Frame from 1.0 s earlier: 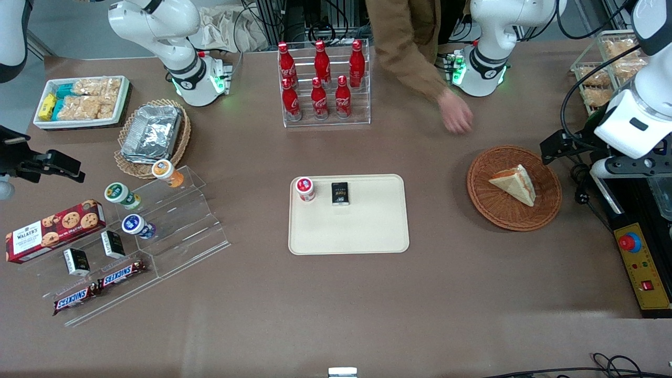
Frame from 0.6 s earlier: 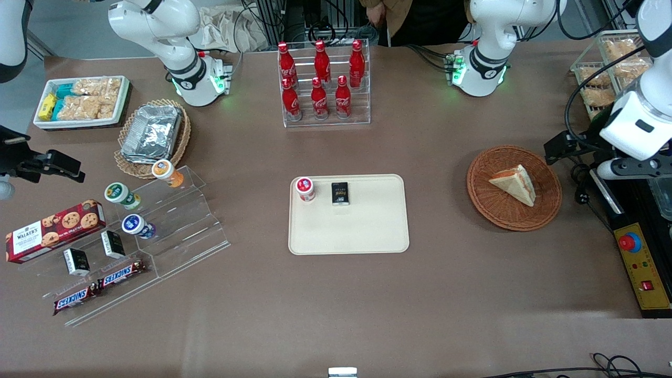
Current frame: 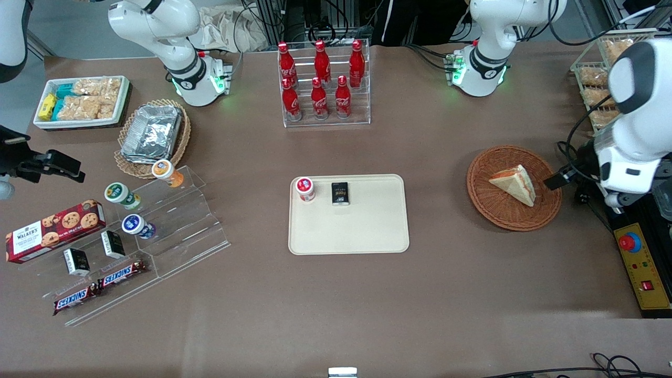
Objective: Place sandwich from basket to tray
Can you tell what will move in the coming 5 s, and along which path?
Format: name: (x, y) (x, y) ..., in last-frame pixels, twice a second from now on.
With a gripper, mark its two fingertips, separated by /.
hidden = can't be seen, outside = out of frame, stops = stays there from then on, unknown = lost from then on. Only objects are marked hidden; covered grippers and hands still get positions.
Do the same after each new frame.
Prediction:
triangular wrapped sandwich: (514, 184) (514, 184) (514, 184) (514, 184) (517, 182) (520, 180) (486, 192) (438, 210) (395, 226) stops
right gripper: (547, 183)/(553, 189) (520, 192)/(528, 198) (516, 192)/(526, 190) (511, 191)/(524, 181) (512, 188)/(526, 177) (514, 185)/(528, 173) (479, 195)/(493, 187) (431, 211)/(445, 207) (387, 226)/(402, 226) stops

